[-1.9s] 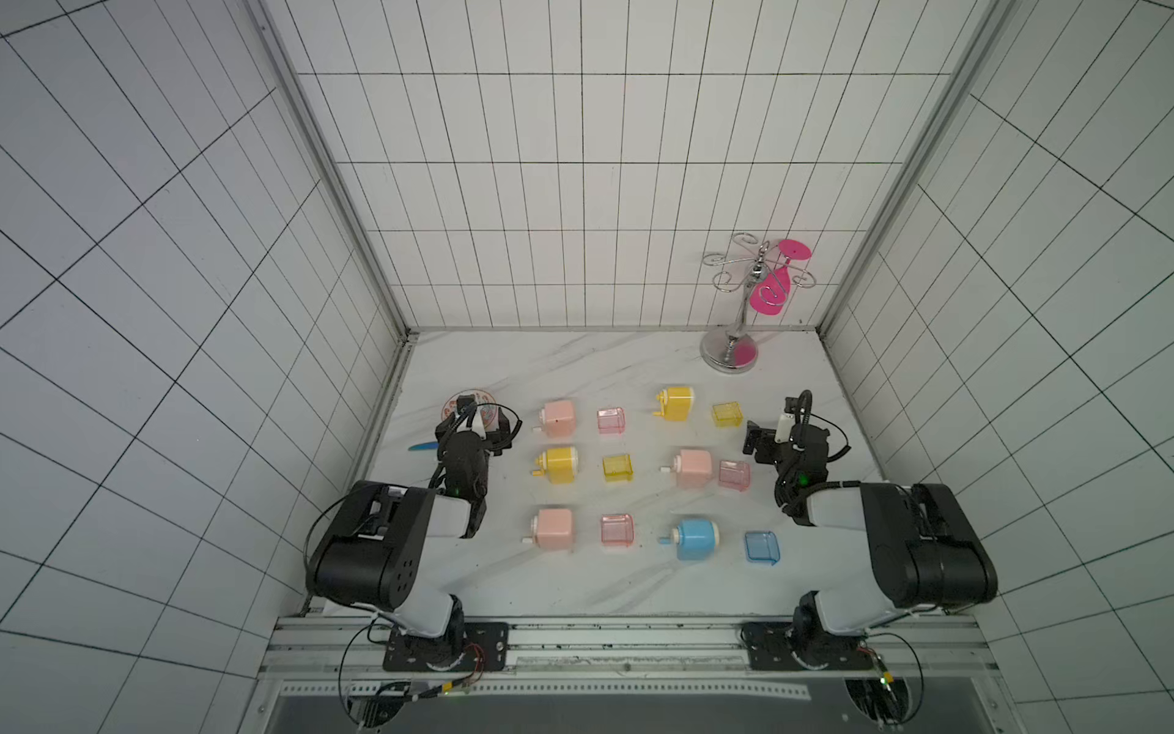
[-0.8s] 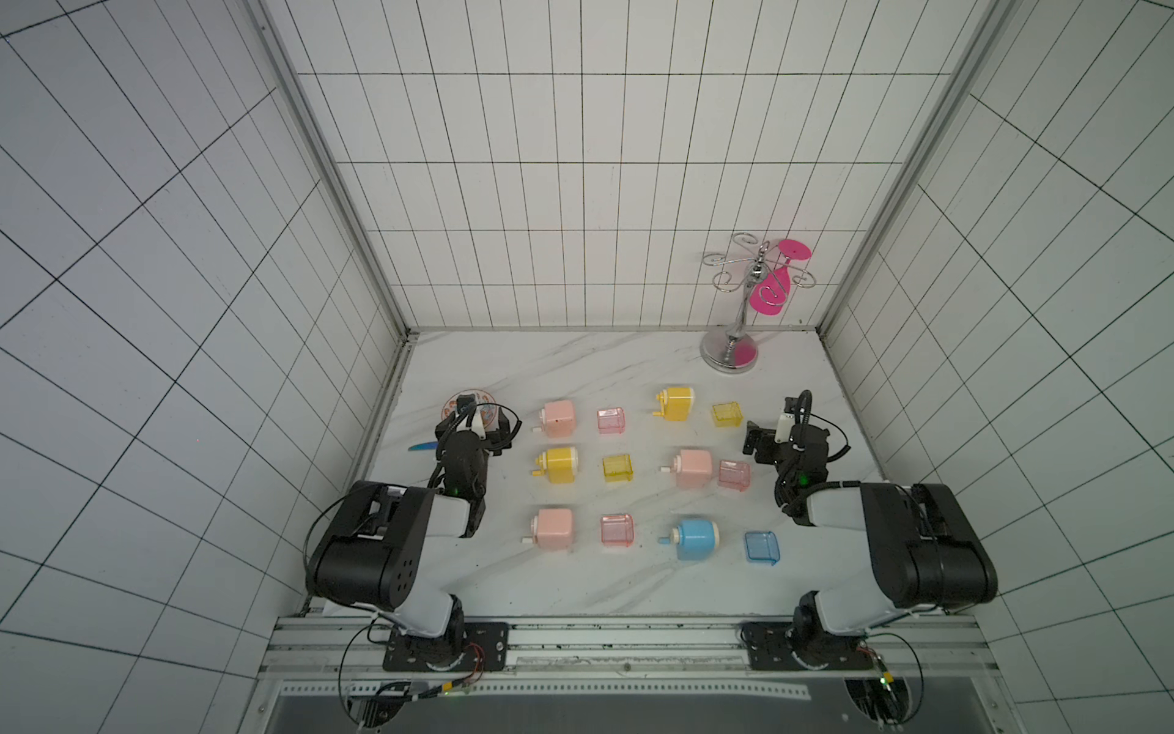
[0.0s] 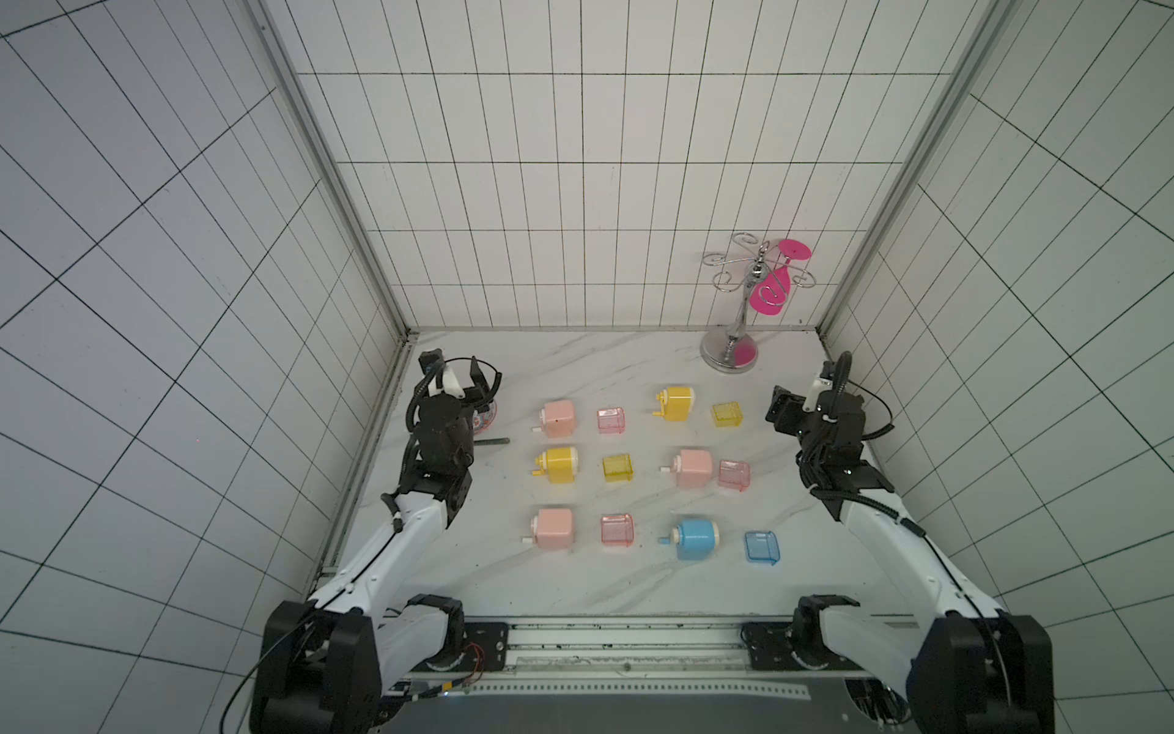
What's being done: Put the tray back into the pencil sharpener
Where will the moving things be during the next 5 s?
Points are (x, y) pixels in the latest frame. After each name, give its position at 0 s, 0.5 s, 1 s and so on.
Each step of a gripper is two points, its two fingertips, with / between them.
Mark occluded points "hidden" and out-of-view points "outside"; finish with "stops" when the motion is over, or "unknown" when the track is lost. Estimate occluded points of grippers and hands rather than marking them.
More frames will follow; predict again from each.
left gripper: (431, 367)/(475, 361) (506, 357)/(535, 349) (544, 404)/(568, 397) (552, 433)/(581, 424) (548, 435)/(578, 428) (545, 432)/(572, 426) (542, 430)/(567, 424) (543, 437)/(567, 433) (543, 432)/(567, 428) (546, 426)/(568, 420) (546, 426)/(570, 418)
right gripper: (767, 418)/(776, 389) (736, 431)/(735, 406) (725, 455)/(717, 433) (693, 457)/(682, 442) (699, 470)/(686, 451) (685, 477)/(671, 463) (671, 484)/(655, 474) (668, 484)/(649, 475) (667, 485)/(650, 476) (658, 475)/(642, 468) (646, 451)/(630, 444)

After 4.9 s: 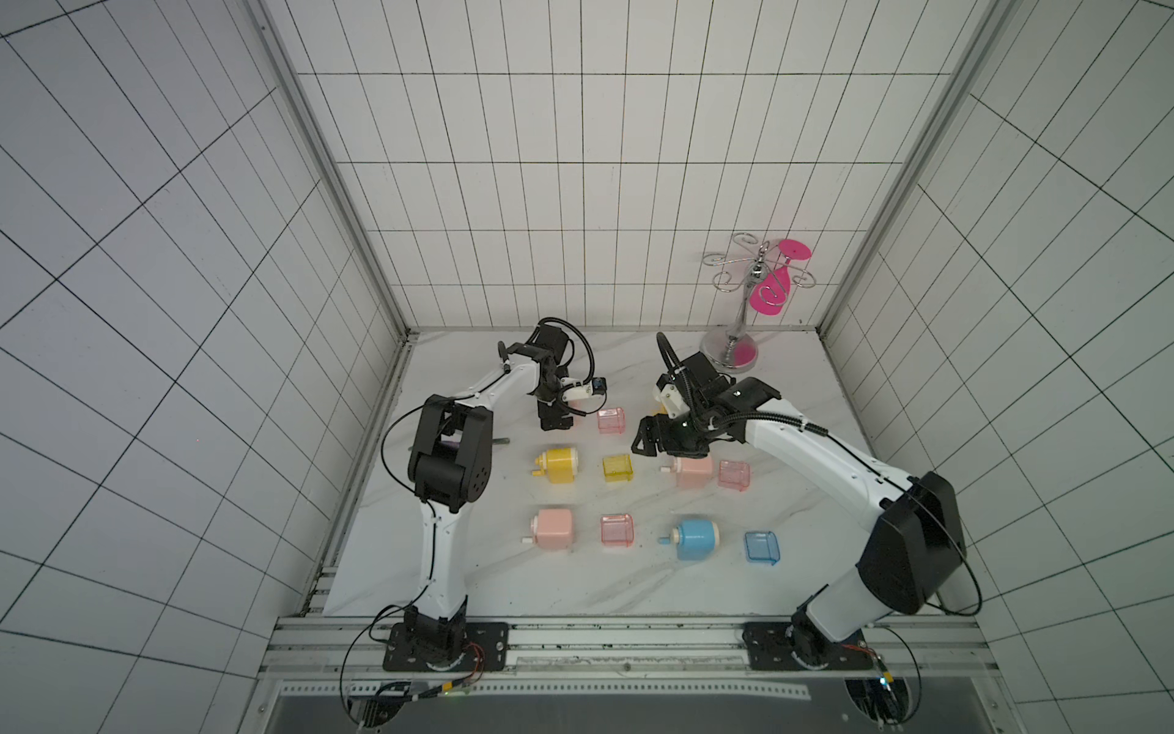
right gripper: (648, 455)/(631, 448) (639, 425)/(627, 419) (629, 412)/(617, 407) (623, 416)/(610, 410) (621, 418)/(608, 412) (620, 417)/(607, 411) (616, 415)/(605, 409) (614, 415)/(603, 407) (606, 413)/(594, 407) stops

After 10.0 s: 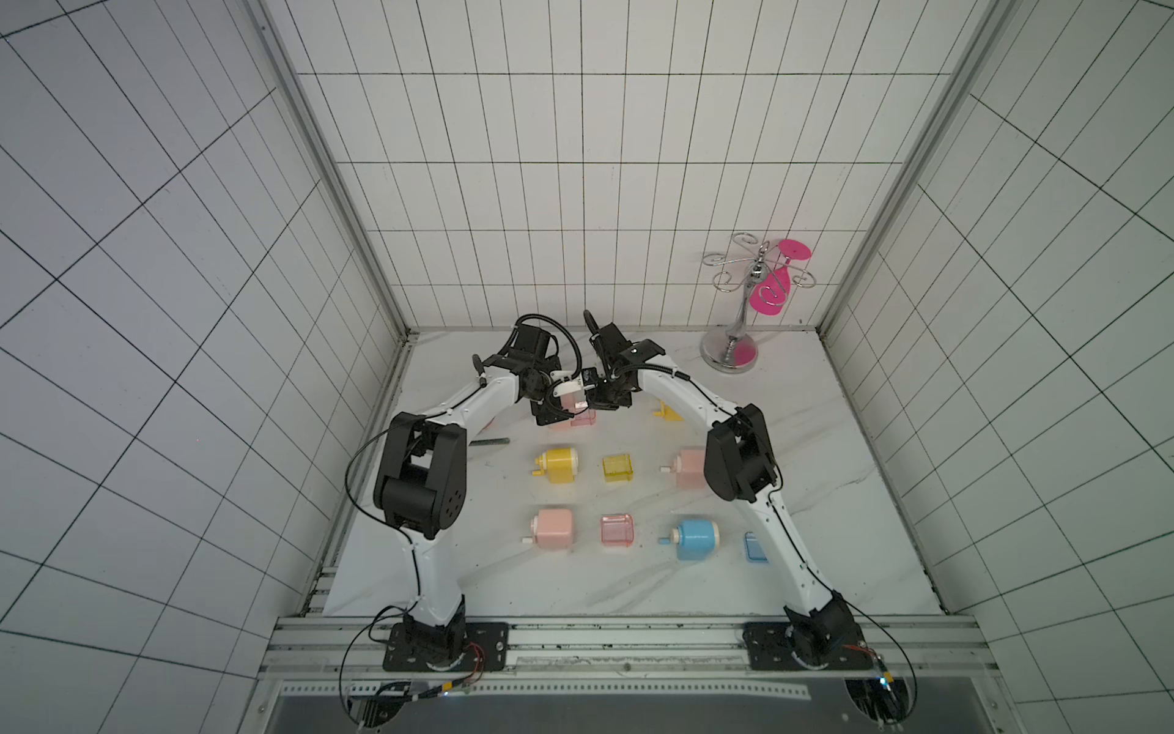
left gripper: (550, 426)/(570, 413) (550, 427)/(570, 414) (550, 428)/(570, 415) (550, 428)/(570, 415) (550, 428)/(570, 415) (550, 428)/(570, 415) (536, 407)/(556, 388) (541, 380)/(545, 371) (546, 377)/(546, 372) (549, 381)/(549, 376) (552, 385)/(552, 380)

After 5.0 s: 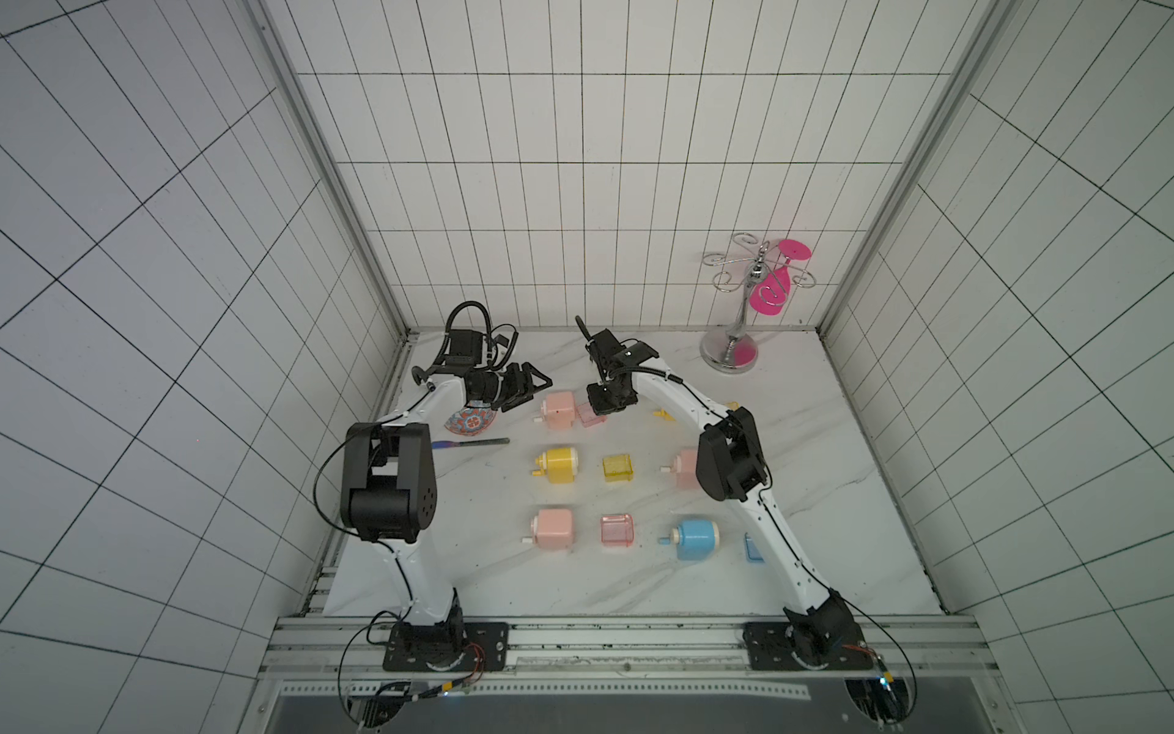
left gripper: (552, 385)/(552, 380) (544, 401)/(557, 388) (543, 409)/(561, 392) stops

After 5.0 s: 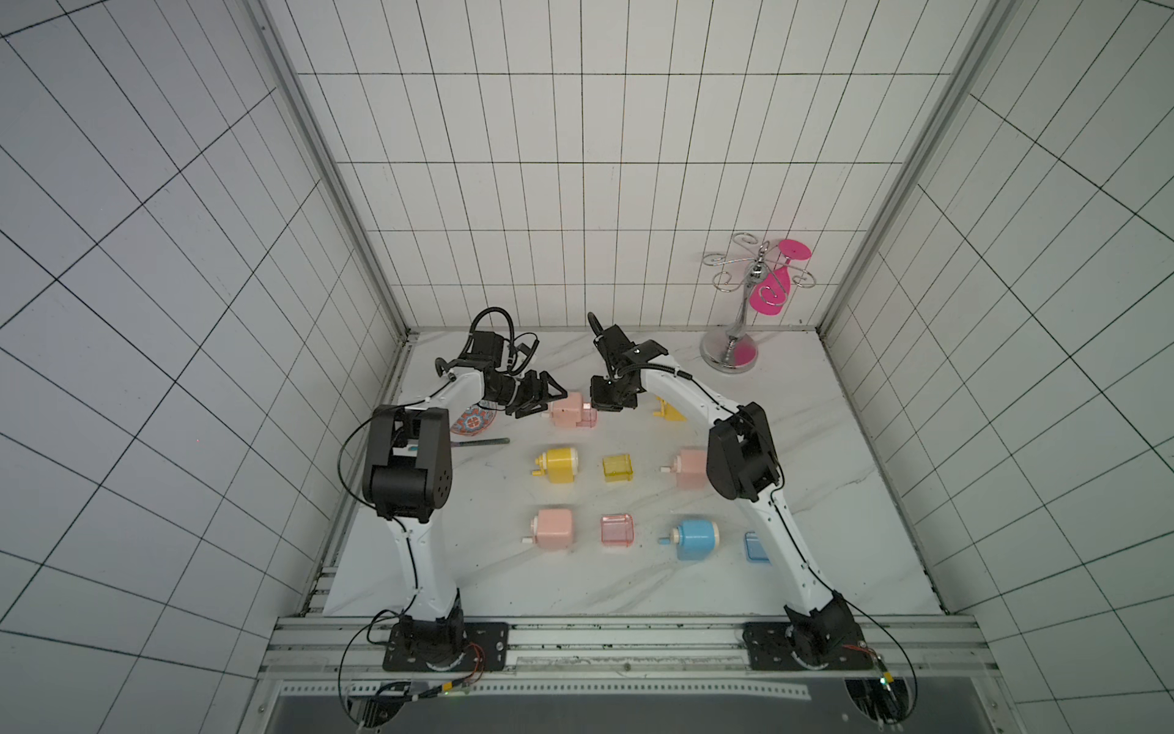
left gripper: (548, 407)/(569, 395) (548, 407)/(569, 395) (548, 409)/(569, 396) (548, 409)/(569, 396) (550, 409)/(570, 396) (546, 408)/(567, 395) (535, 397)/(556, 385) (517, 396)/(535, 381) (512, 429)/(528, 402) (532, 457)/(547, 426) (548, 443)/(558, 417)
right gripper: (602, 411)/(591, 404) (602, 415)/(591, 407) (598, 416)/(587, 409) (596, 417)/(585, 409) (595, 419)/(584, 412) (593, 417)/(582, 409) (596, 405)/(585, 397) (612, 407)/(602, 399) (631, 437)/(622, 425) (640, 461)/(631, 442) (645, 462)/(635, 442)

